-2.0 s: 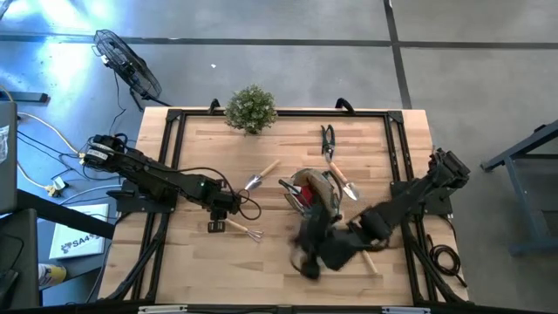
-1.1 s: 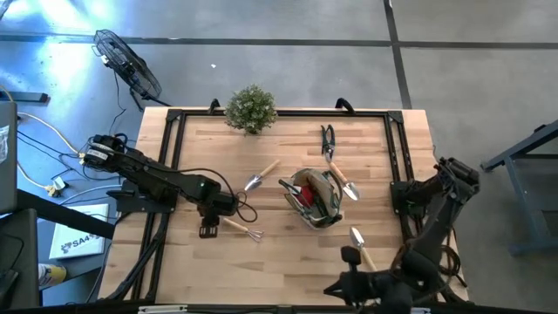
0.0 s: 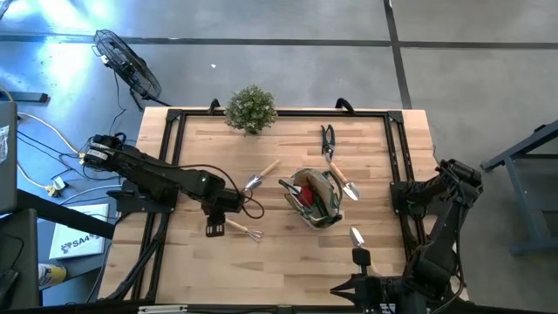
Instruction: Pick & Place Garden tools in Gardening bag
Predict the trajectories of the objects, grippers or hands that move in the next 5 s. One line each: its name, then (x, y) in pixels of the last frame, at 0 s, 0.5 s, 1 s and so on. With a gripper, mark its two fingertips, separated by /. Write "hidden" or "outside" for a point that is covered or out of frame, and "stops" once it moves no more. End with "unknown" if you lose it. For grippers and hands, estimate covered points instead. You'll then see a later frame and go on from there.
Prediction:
small hand rake with wooden handle: (243, 229) (243, 229) (243, 229) (243, 229) (243, 229) (243, 229) (243, 229) (243, 229) (244, 226) (265, 220) (286, 208)
robot's left gripper: (221, 217)/(221, 222) (228, 216)/(227, 221) (229, 215)/(227, 220) (232, 217)/(229, 222) (232, 220)/(229, 225) (232, 219)/(230, 224) (232, 221)/(229, 226) (232, 224)/(230, 229) (235, 221)/(233, 224) (251, 199)/(250, 203) (277, 195)/(275, 199)
robot's right gripper: (331, 293)/(331, 293) (331, 291)/(331, 291) (326, 289)/(326, 289) (325, 288)/(325, 288) (325, 288)/(325, 288) (325, 288)/(325, 288) (325, 288)/(325, 288) (325, 288)/(325, 288) (325, 288)/(325, 287) (325, 287)/(325, 287) (319, 283)/(319, 283)

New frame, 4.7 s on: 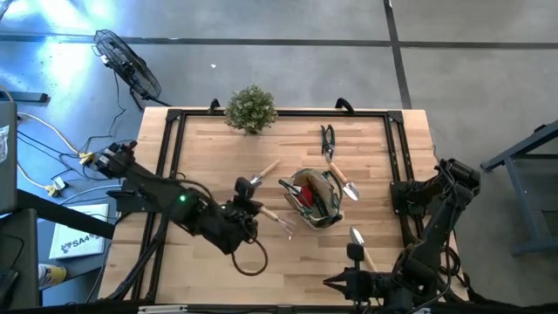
small hand rake with wooden handle: (275, 218) (294, 202) (312, 190) (318, 195) (314, 195) (308, 192) (306, 198) stops
robot's left gripper: (263, 205)/(262, 209) (292, 189)/(290, 193) (318, 187)/(316, 191) (316, 189)/(313, 192) (303, 188)/(301, 191) (290, 185)/(288, 188) (287, 197)/(286, 201) (291, 193)/(291, 197) (286, 195)/(286, 198) (288, 184)/(288, 197) (287, 170)/(287, 186)
robot's right gripper: (323, 283)/(323, 283) (317, 293)/(317, 293) outside outside outside stops

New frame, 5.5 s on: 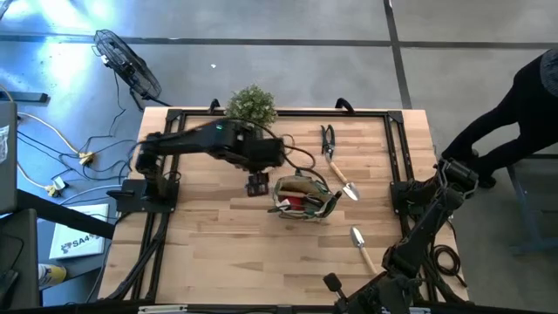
robot's left gripper: (264, 158)/(265, 174) (231, 171)/(233, 186) stops
robot's right gripper: outside outside (319, 292)/(319, 292) (363, 261)/(363, 261) (364, 265)/(364, 265) (360, 267)/(368, 264) (371, 271)/(379, 268) (371, 266)/(379, 263) (366, 267)/(375, 265) (369, 267)/(374, 265) (374, 268)/(376, 267)

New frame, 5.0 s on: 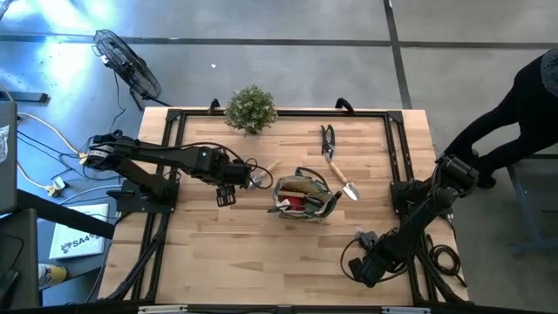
narrow trowel with wooden handle: (366, 250) (347, 255) (329, 250) (311, 239) (302, 215) (298, 191) (311, 228) (324, 257) (336, 239) (339, 207) (319, 177)
robot's left gripper: (228, 171)/(230, 184) (222, 172)/(225, 185) (218, 176)/(222, 190) (219, 178)/(221, 191) (218, 190)/(219, 204) (218, 192)/(219, 206) (218, 192)/(219, 206) (218, 191)/(219, 206) (218, 190)/(220, 205) (221, 185)/(223, 199) (231, 165)/(231, 179)
robot's right gripper: (374, 268)/(376, 267) (367, 272)/(369, 270) (327, 274)/(328, 270) (310, 235)/(311, 233) (308, 213)/(309, 211) (300, 187)/(302, 185) (314, 232)/(316, 229) (324, 280)/(325, 277) (349, 250)/(351, 249) (348, 214)/(350, 212) (330, 174)/(331, 172)

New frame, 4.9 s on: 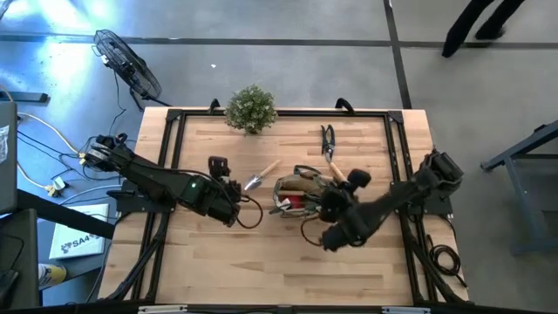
narrow trowel with wooden handle: (323, 179) (305, 168) (301, 157) (302, 149) (303, 142) (305, 148) (307, 154) (306, 162) (305, 170) (303, 179) (312, 199)
canvas gardening bag with green trim: (304, 194) (303, 194) (303, 194) (303, 194) (303, 194) (303, 194) (303, 194) (307, 204) (310, 213) (314, 222) (313, 219)
robot's left gripper: (230, 169)/(230, 183) (233, 155)/(234, 167) (233, 146)/(236, 158) (224, 122)/(229, 134) (230, 126)/(235, 139) (236, 132)/(241, 143) (263, 141)/(268, 151) (277, 174)/(279, 185) (283, 200)/(282, 211) (284, 228)/(280, 239) (268, 232)/(256, 239)
robot's right gripper: (332, 180)/(333, 178) (322, 158)/(323, 156) (316, 144)/(315, 143) (316, 137)/(315, 136) (317, 131)/(316, 130) (322, 144)/(321, 143) (321, 144)/(320, 142) (319, 152)/(318, 151) (318, 157)/(317, 156) (314, 168)/(313, 166) (313, 169)/(312, 168)

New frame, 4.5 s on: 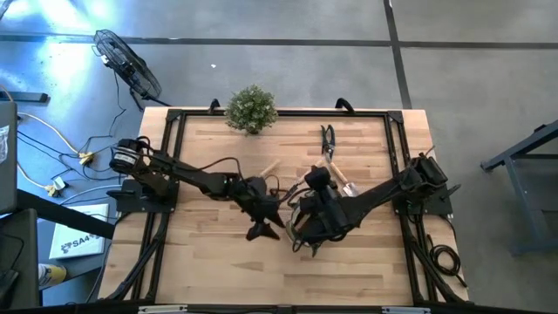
narrow trowel with wooden handle: (303, 179) (312, 199) (320, 220) (328, 241) (332, 249) (337, 258) (337, 259) (331, 255) (326, 250) (322, 245) (321, 244)
canvas gardening bag with green trim: (314, 222) (313, 219) (313, 217) (312, 215) (312, 215) (312, 215) (312, 215) (312, 215) (311, 214) stops
robot's left gripper: (284, 228)/(280, 239) (268, 232)/(256, 239) (268, 166)/(261, 176) (259, 135)/(257, 146) (253, 129)/(253, 141) (247, 141)/(249, 151) (249, 146)/(250, 156) (251, 151)/(252, 161) stops
robot's right gripper: (314, 168)/(313, 166) (313, 169)/(312, 168) (320, 202)/(320, 199) (351, 263)/(352, 260) (367, 290)/(369, 288) (347, 281)/(350, 279) (342, 274)/(344, 273) (339, 270)/(342, 269) (334, 269)/(337, 268) (328, 261)/(331, 260) (323, 255)/(326, 254)

